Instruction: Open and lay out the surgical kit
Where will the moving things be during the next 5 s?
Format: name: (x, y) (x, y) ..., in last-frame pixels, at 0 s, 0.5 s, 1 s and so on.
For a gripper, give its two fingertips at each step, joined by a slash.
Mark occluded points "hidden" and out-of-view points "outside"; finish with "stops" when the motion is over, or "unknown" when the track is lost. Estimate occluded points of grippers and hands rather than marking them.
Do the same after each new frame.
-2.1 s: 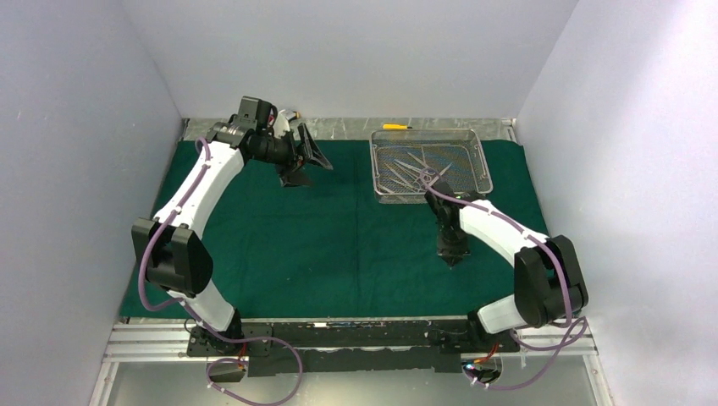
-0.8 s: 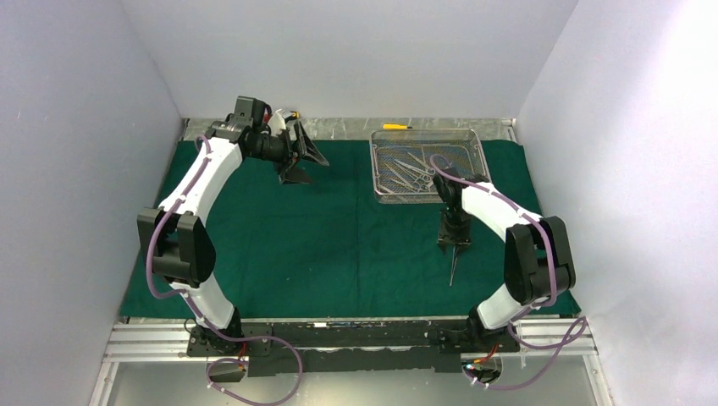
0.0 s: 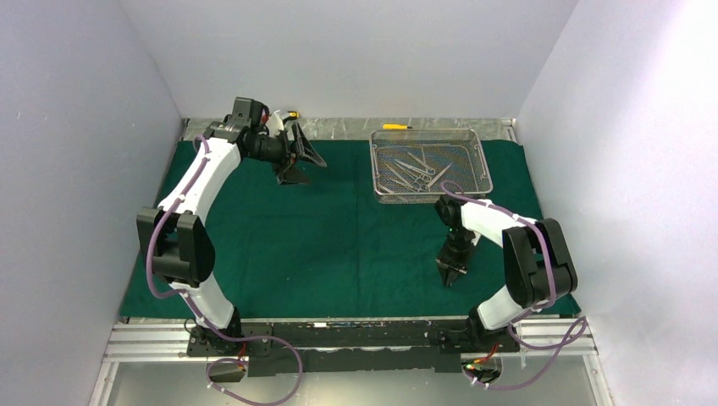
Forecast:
steel tweezers: (441, 175) (441, 175) (441, 175) (441, 175) (440, 175) (436, 174) (438, 174) (438, 170) (442, 160) (445, 150) (382, 152)
robot's left gripper: (311, 181)/(325, 164) (308, 180)/(323, 164) (298, 183)/(315, 168) (276, 167)/(298, 153) (278, 157)/(300, 142) (279, 156)/(300, 142) (279, 156)/(301, 141) (280, 157)/(301, 143) (281, 154)/(302, 140) (287, 148)/(307, 134) (323, 126)/(329, 112)
robot's right gripper: (447, 283)/(449, 284) (454, 284)/(456, 285) (436, 207)/(446, 212) (432, 162)/(446, 169) (449, 170)/(459, 175) (446, 167)/(453, 171) (445, 164)/(450, 166) (442, 159)/(449, 162) (445, 166)/(445, 166) (453, 133)/(453, 133) (381, 129)/(381, 129)

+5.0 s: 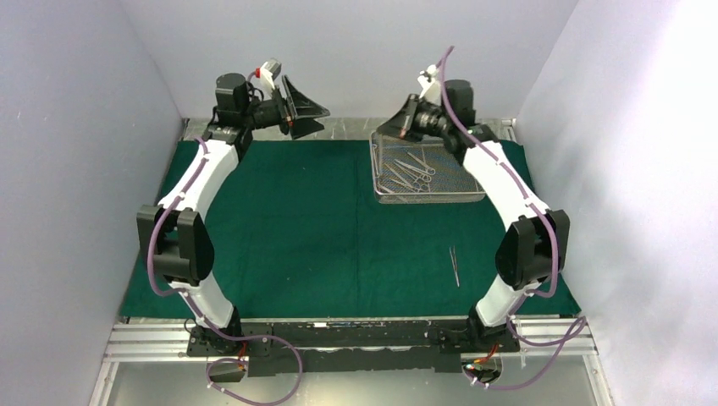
steel tweezers: (380, 153) (354, 161) (347, 162) (348, 162) (345, 161) (339, 165) (335, 168) (332, 173) (330, 177) (327, 181) (338, 195)
robot's left gripper: (324, 126)/(329, 112) (337, 150)/(341, 142) (348, 161)/(352, 156) (351, 156)/(351, 156) (347, 153)/(347, 153) (342, 166)/(342, 166) (336, 163)/(336, 163) (321, 162)/(330, 151) (325, 163)/(328, 160) (325, 165)/(325, 165) (320, 171)/(326, 166)
robot's right gripper: (379, 129)/(379, 129) (351, 135)/(351, 135) (343, 136)/(343, 136) (343, 138)/(343, 138) (347, 150)/(360, 156) (340, 182)/(349, 181) (337, 173)/(337, 173) (335, 181)/(335, 181) (331, 183)/(331, 183) (320, 181)/(325, 180) (322, 181)/(323, 181)

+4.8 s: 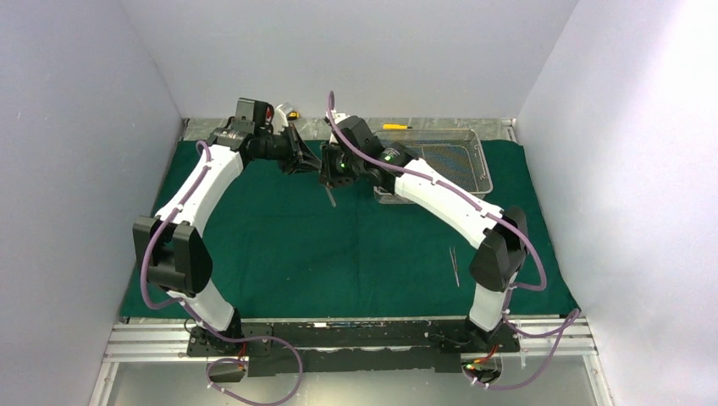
steel tweezers: (325, 184) (365, 221) (410, 250) (428, 261) (434, 265) stops
robot's left gripper: (324, 167)/(324, 167) (297, 188)/(319, 173) (290, 198)/(314, 183) (290, 198)/(315, 184) (291, 198)/(315, 184) (291, 198)/(315, 184) (291, 198)/(315, 184) (289, 192)/(314, 179) stops
robot's right gripper: (321, 180)/(322, 180) (364, 218)/(364, 218) (421, 258)/(421, 258) (428, 263)/(428, 263) (436, 266)/(436, 266) (434, 266)/(442, 266) (425, 239)/(440, 240) (421, 165)/(434, 167) (394, 182)/(402, 180) (386, 191)/(393, 187) (387, 185)/(387, 185)

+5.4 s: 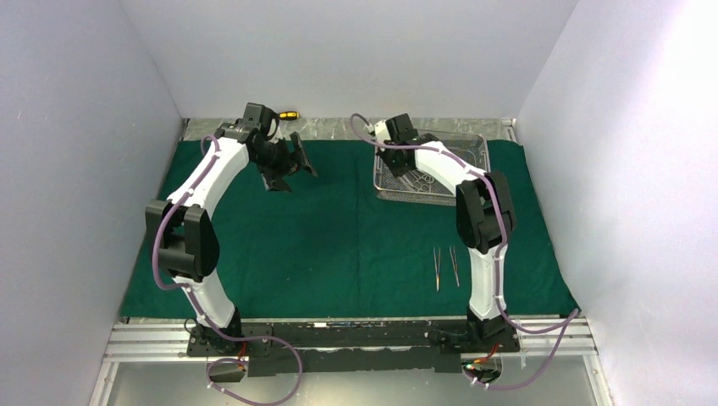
steel tweezers: (401, 183) (391, 169) (370, 169) (338, 189) (331, 193) (331, 197) (327, 193) (323, 201) (324, 200) (354, 220) (386, 242)
robot's left gripper: (292, 189)/(316, 175) (292, 184)/(316, 170) (304, 161)/(324, 152) (324, 166)/(338, 165) (329, 171)/(334, 171) (330, 172)/(330, 172) (323, 171)/(323, 171) (319, 182)/(319, 182) (319, 182)/(319, 182) (290, 183)/(316, 172) (284, 192)/(311, 180)
robot's right gripper: (396, 173)/(396, 173) (402, 156)/(402, 156) (361, 155)/(361, 155) (328, 180)/(328, 180) (326, 182)/(326, 183) (327, 184)/(327, 184) (320, 179)/(334, 177) (318, 192)/(329, 186) (319, 196)/(320, 196) (347, 223)/(347, 223) (414, 257)/(414, 257)

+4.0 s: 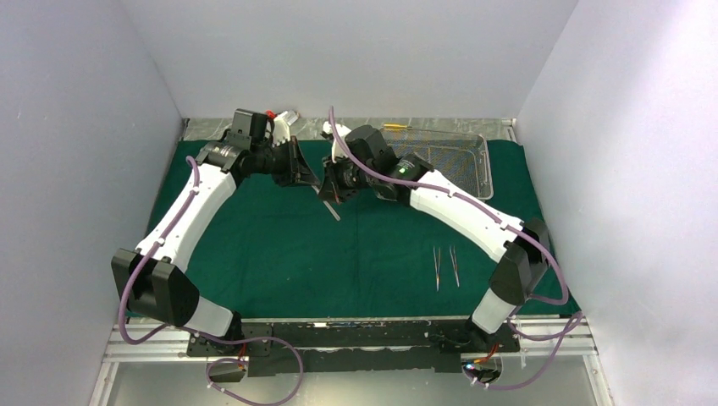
steel tweezers: (324, 200) (356, 222) (389, 244) (421, 266) stops
robot's left gripper: (318, 182)/(319, 182) (288, 183)/(314, 172) (284, 192)/(311, 180) (284, 193)/(310, 181) (284, 193)/(311, 180) (285, 181)/(312, 169) (290, 170)/(317, 157) stops
robot's right gripper: (320, 196)/(320, 196) (354, 229)/(354, 229) (416, 258)/(416, 258) (421, 264)/(421, 264) (413, 252)/(427, 252) (427, 169)/(443, 172) (417, 158)/(426, 158) (417, 161)/(421, 159) (416, 169)/(420, 167) (417, 168)/(418, 168) (423, 162)/(424, 161)

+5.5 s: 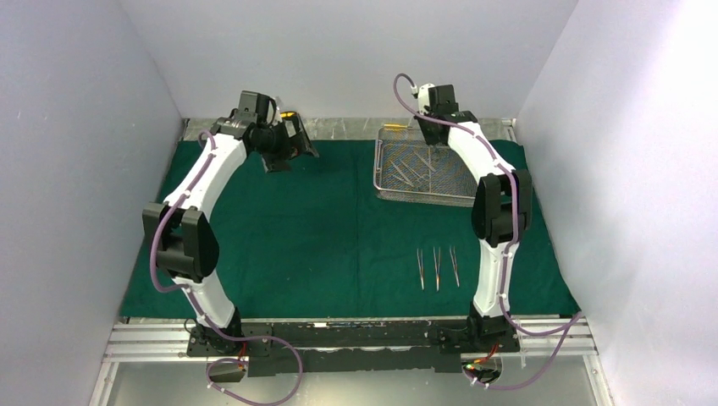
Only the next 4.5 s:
steel surgical scissors: (431, 151) (432, 134) (384, 210) (391, 261) (392, 269) stops
robot's left gripper: (292, 168)/(317, 155) (286, 176)/(312, 163) (270, 199)/(298, 188) (263, 225)/(292, 214) (261, 227)/(290, 216) (264, 217)/(293, 206) (275, 181)/(303, 169) (276, 173)/(304, 161) stops
robot's right gripper: (431, 139)/(432, 138) (431, 128)/(433, 128) (382, 218)/(384, 218) (395, 256)/(397, 256) (391, 262)/(395, 262) (385, 227)/(399, 228) (413, 155)/(423, 156) (405, 158)/(413, 157) (405, 167)/(412, 165) (411, 165)/(412, 164)

